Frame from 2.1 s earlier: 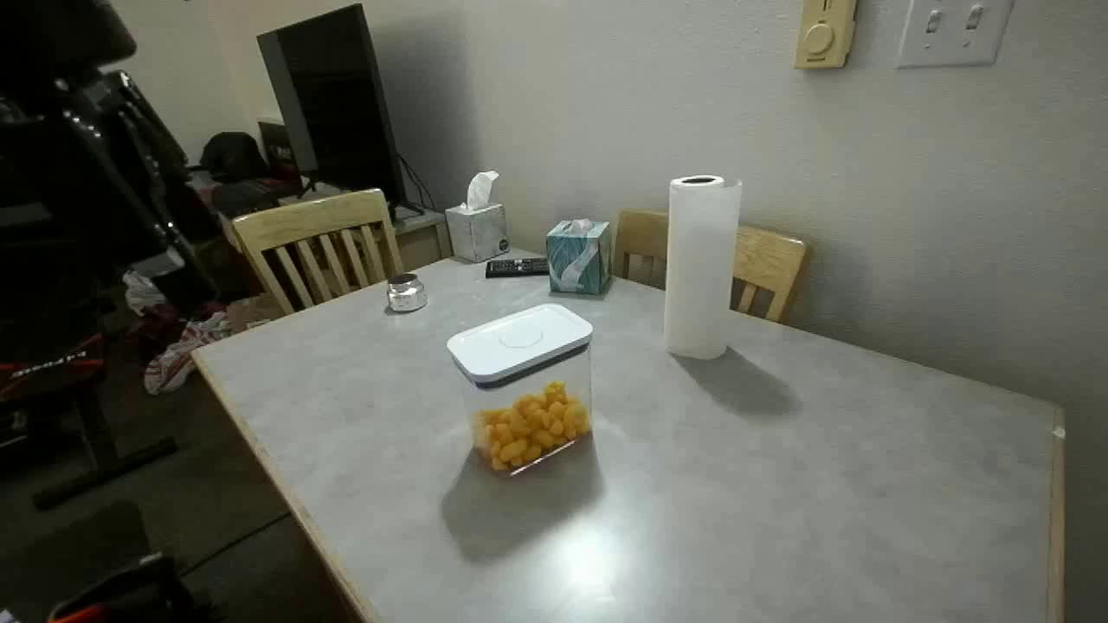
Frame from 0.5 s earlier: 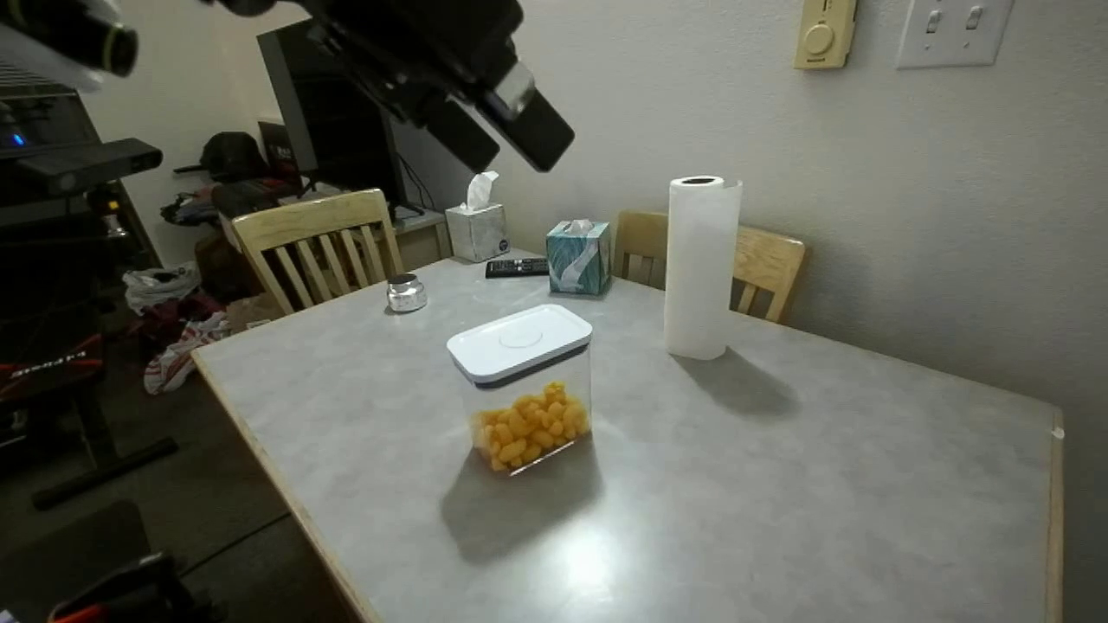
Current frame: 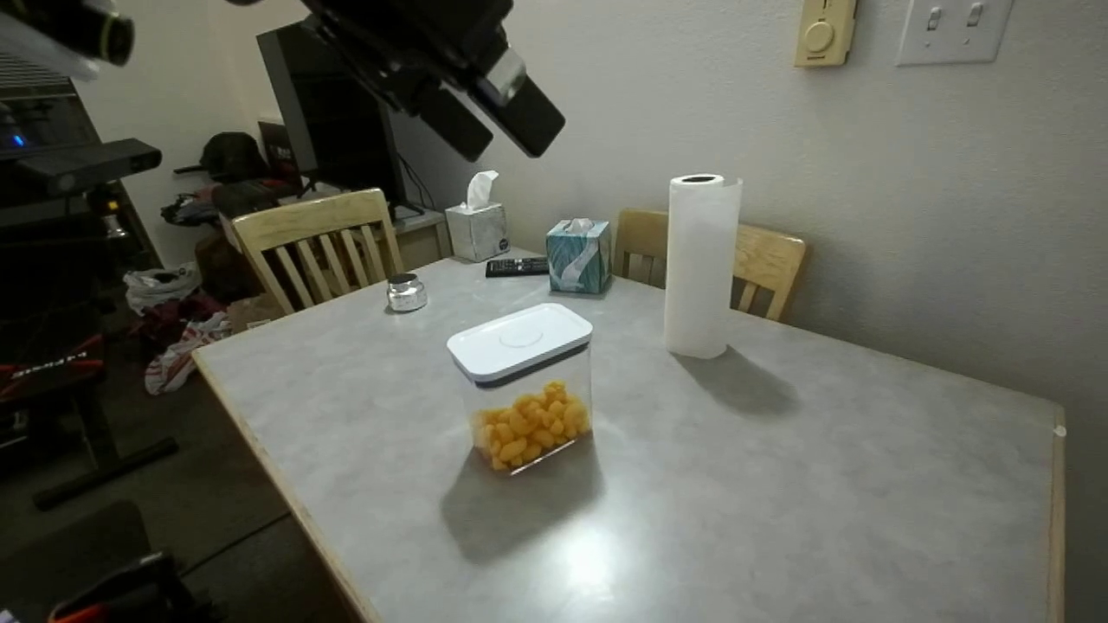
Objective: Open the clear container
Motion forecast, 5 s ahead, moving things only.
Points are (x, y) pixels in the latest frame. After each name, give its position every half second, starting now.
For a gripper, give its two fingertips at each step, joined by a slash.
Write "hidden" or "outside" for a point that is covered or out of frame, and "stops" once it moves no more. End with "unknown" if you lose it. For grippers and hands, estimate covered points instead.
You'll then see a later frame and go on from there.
gripper: (550, 132)/(483, 148) (638, 145)/(547, 155) (617, 167)/(527, 156) (605, 176)/(519, 159) (542, 231)/(470, 199) (575, 266)/(504, 239) (567, 272)/(498, 245) (525, 301)/(479, 276) (523, 306)/(509, 298) (519, 310)/(519, 309) (515, 326)/(514, 325)

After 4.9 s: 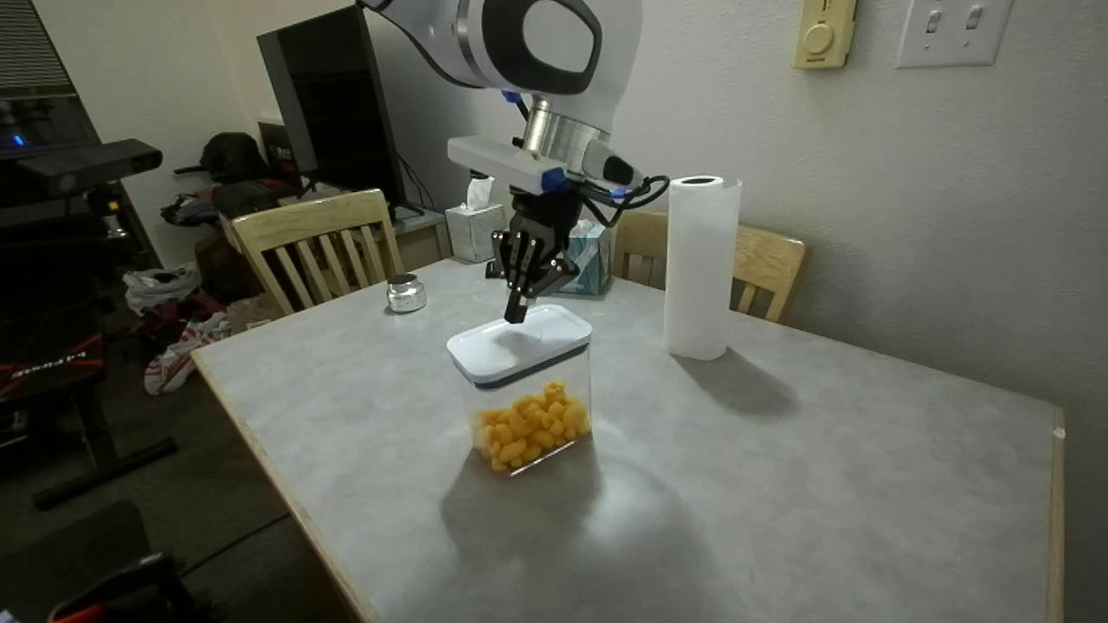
gripper: (514, 323)/(514, 323) (515, 334)/(514, 334) (512, 337)/(512, 336) (520, 328)/(519, 328) (539, 299)/(535, 297) (544, 301)/(513, 284) (541, 313)/(494, 286) (527, 337)/(482, 307) (524, 348)/(486, 320) (524, 347)/(499, 329) (526, 344)/(501, 327)

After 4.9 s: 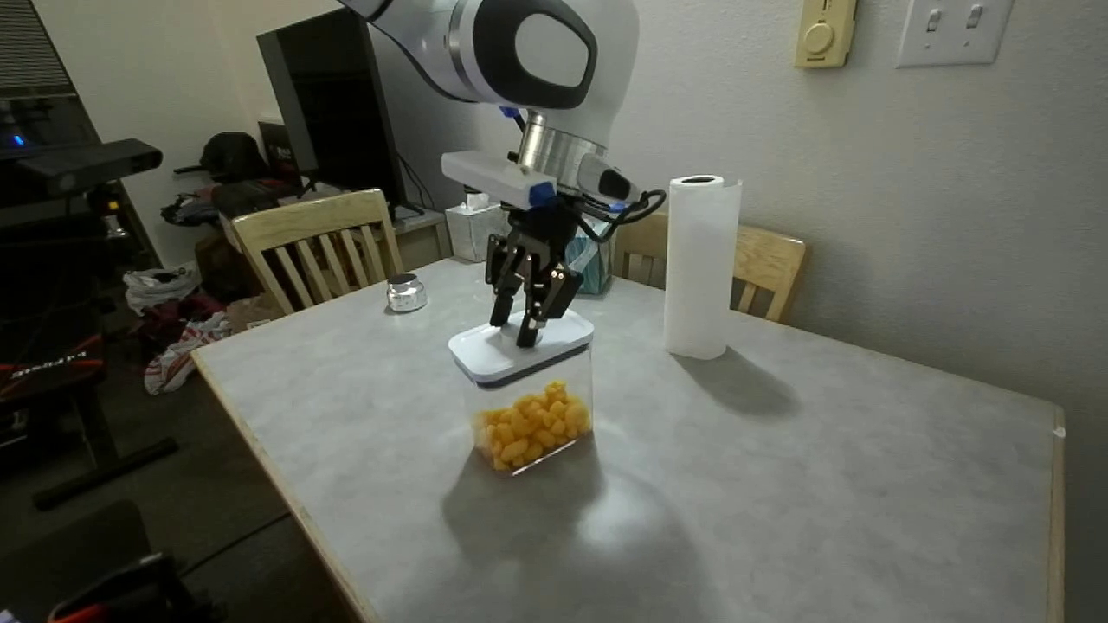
white container lid: (521, 344) (541, 321) (551, 284) (552, 255) (548, 247) (526, 253) (500, 290) (485, 331) (480, 348) stops
gripper: (524, 347)/(500, 329) (549, 321)/(520, 307) (557, 283)/(526, 274) (558, 252)/(527, 244) (562, 240)/(531, 234) (531, 251)/(505, 243) (501, 287)/(483, 276) (484, 335)/(467, 323) (481, 350)/(464, 338) (482, 351)/(466, 339) (495, 335)/(466, 316)

